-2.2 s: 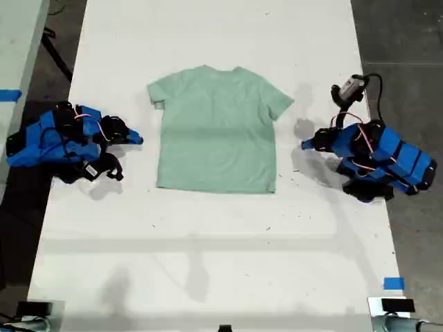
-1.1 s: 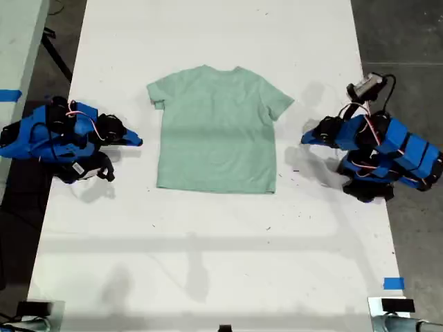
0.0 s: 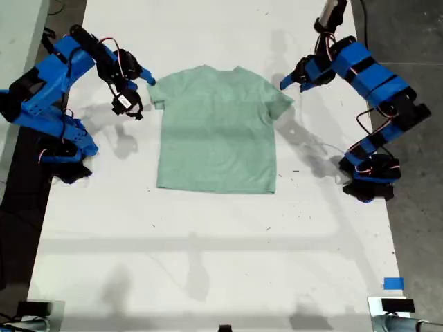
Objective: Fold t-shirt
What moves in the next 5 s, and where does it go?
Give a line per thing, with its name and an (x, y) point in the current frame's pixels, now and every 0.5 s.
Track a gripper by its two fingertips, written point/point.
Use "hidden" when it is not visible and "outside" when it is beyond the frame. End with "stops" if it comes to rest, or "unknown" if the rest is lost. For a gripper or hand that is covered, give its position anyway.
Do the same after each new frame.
mint green t-shirt: (217, 129) (218, 130) (217, 131) (215, 132) (214, 133) (214, 133) (214, 133) (211, 132) (208, 130) stops
robot's left gripper: (139, 89)/(151, 86) (136, 89)/(150, 86) (136, 89)/(149, 87) (139, 90)/(152, 88) (140, 92)/(153, 90) (144, 94)/(159, 92) (157, 91)/(172, 89) (156, 90)/(163, 89) (146, 74)/(147, 74) (185, 71)/(185, 71) (207, 75)/(217, 74)
robot's right gripper: (301, 89)/(287, 85) (298, 102)/(284, 101) (292, 92)/(292, 92) (247, 86)/(247, 86) (220, 101)/(219, 101) (249, 79)/(241, 76) (263, 94)/(256, 93) (276, 97)/(270, 96) (285, 102)/(280, 101) (293, 107)/(288, 106) (302, 116)/(297, 115)

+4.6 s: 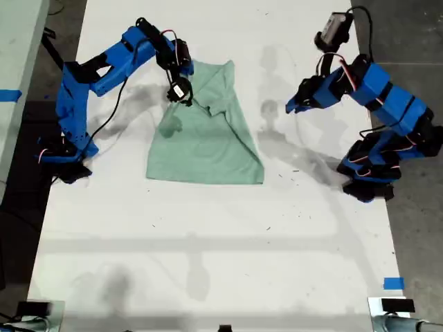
robot's left gripper: (190, 71)/(191, 71) (210, 73)/(222, 73) (185, 91)/(198, 94) (155, 138)/(167, 142) (139, 144)/(151, 147) (138, 146)/(150, 150) stops
robot's right gripper: (295, 110)/(290, 109) (302, 117)/(298, 116) (294, 138)/(285, 137) (276, 158)/(262, 159) (266, 167)/(260, 168) (257, 161)/(257, 161) (260, 159)/(250, 160) (264, 167)/(248, 171) (265, 167)/(264, 167) (242, 157)/(241, 158) (216, 158)/(202, 159)

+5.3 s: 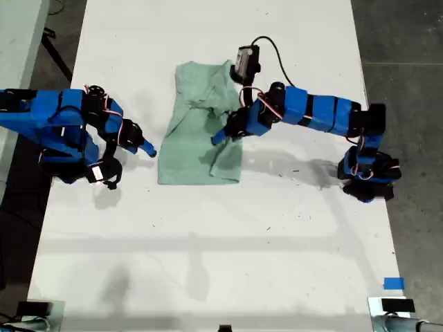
mint green t-shirt: (204, 126) (204, 126) (199, 127) (198, 126) (202, 124) (205, 124) (206, 124) (206, 124) (206, 124) (205, 125) (205, 137)
robot's left gripper: (137, 152)/(150, 156) (152, 170)/(165, 174) (154, 170)/(155, 171) (146, 154)/(146, 154) (181, 161)/(181, 161) (196, 172)/(206, 176) (172, 156)/(190, 163) (165, 172)/(183, 176) (174, 172)/(193, 175) (180, 168)/(182, 168) (180, 192)/(180, 192)
robot's right gripper: (230, 139)/(216, 140) (247, 144)/(235, 145) (258, 145)/(247, 146) (261, 145)/(251, 145) (267, 145)/(258, 145) (270, 146)/(262, 146) (269, 148)/(262, 148) (253, 168)/(236, 170) (239, 172)/(221, 174) (235, 171)/(233, 172) (241, 189)/(240, 189)

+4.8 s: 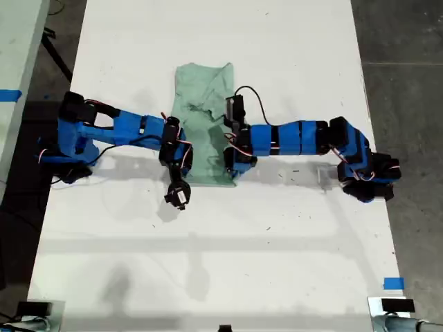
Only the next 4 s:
mint green t-shirt: (205, 126) (206, 154) (210, 133) (210, 128) (211, 124) stops
robot's left gripper: (182, 174)/(182, 175) (180, 206)/(180, 207) (191, 145)/(191, 145) (187, 116)/(187, 116) (178, 91)/(197, 84) (157, 93)/(172, 85) (143, 132)/(144, 132) (139, 145)/(140, 145) (140, 148)/(140, 147)
robot's right gripper: (238, 175)/(238, 175) (242, 194)/(241, 194) (226, 141)/(225, 141) (225, 111)/(224, 111) (237, 92)/(218, 83) (276, 89)/(263, 82) (298, 132)/(298, 132) (305, 148)/(305, 148) (305, 147)/(305, 147)

